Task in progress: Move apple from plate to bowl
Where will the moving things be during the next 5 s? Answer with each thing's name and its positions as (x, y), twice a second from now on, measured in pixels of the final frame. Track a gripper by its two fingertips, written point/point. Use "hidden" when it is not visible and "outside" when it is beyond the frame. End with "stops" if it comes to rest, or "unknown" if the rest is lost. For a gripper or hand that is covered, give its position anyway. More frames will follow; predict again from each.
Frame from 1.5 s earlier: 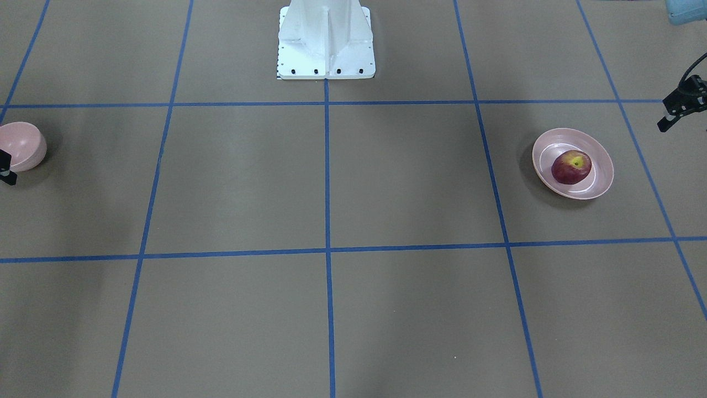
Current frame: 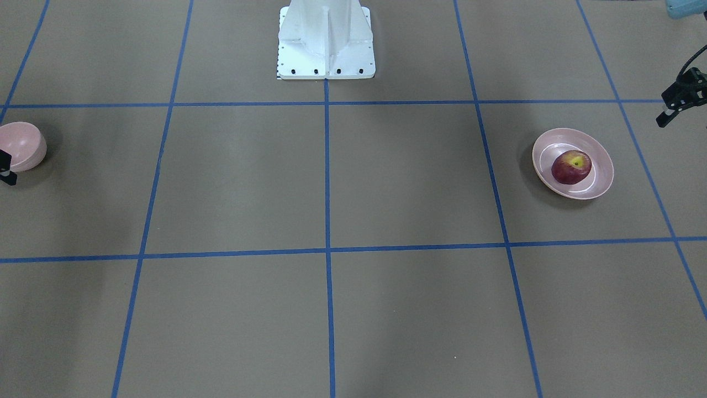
small pink bowl: (19, 147) (19, 147) (19, 147) (19, 147) (19, 147) (19, 147) (20, 147) (21, 146) (33, 149) (104, 168) (180, 186)
robot's right gripper: (14, 181)/outside (14, 181)/outside (13, 180)/outside (3, 165)/outside outside (8, 143)/outside (12, 143)/outside (9, 147)/outside (5, 150)/(2, 150) (43, 167)/(41, 168) (177, 185)/(176, 185)

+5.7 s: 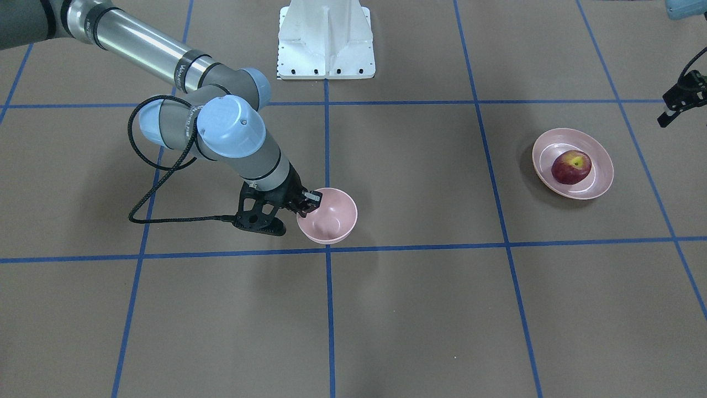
robot's left gripper: outside/(662, 126) outside/(663, 129) outside/(662, 129) (691, 135)/(648, 133) (643, 147)/(600, 144) (610, 154)/(569, 148) (594, 155)/(555, 147) (596, 160)/(557, 151) (595, 168)/(556, 160) (593, 174)/(555, 166) (592, 175)/(554, 167)
robot's right gripper: (305, 215)/(303, 214) (305, 219)/(304, 218) (306, 220)/(302, 219) (314, 216)/(289, 213) (201, 181)/(161, 181) (152, 168)/(112, 170) stops

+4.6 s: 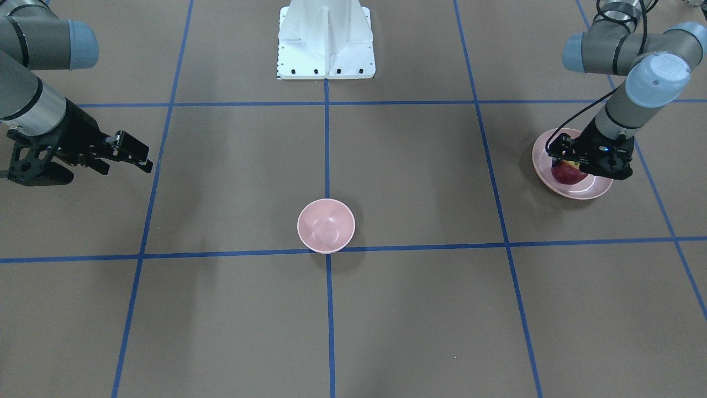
red apple: (571, 167) (570, 167) (569, 167) (547, 163) (504, 155) (399, 170) (339, 206) (325, 225) stops
robot's left gripper: (592, 174)/(555, 166) (592, 175)/(554, 167) (589, 175)/(553, 166) (579, 171)/(548, 164) (532, 159)/(498, 153) (414, 172)/(377, 171) (349, 213)/(311, 216) (341, 223)/(305, 225) stops
robot's right gripper: (150, 169)/(110, 171) (150, 169)/(110, 171) (149, 169)/(109, 171) (148, 168)/(108, 170) (122, 164)/(82, 167) (76, 159)/(34, 165) stops

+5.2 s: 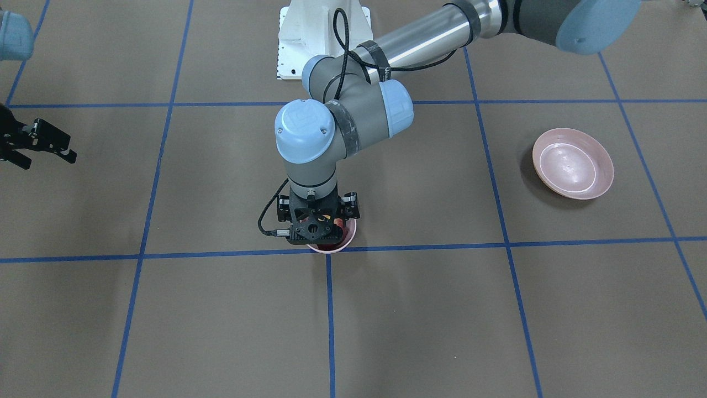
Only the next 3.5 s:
robot's left gripper: (344, 223)/(302, 224) (424, 184)/(380, 180) (578, 166)/(530, 156) (679, 163)/(628, 150) (697, 160)/(648, 148) outside/(665, 147) outside/(673, 145) outside/(675, 144)
robot's right gripper: (74, 160)/(31, 165) (58, 160)/(15, 166) (29, 162)/outside (12, 159)/outside (8, 159)/outside outside outside outside

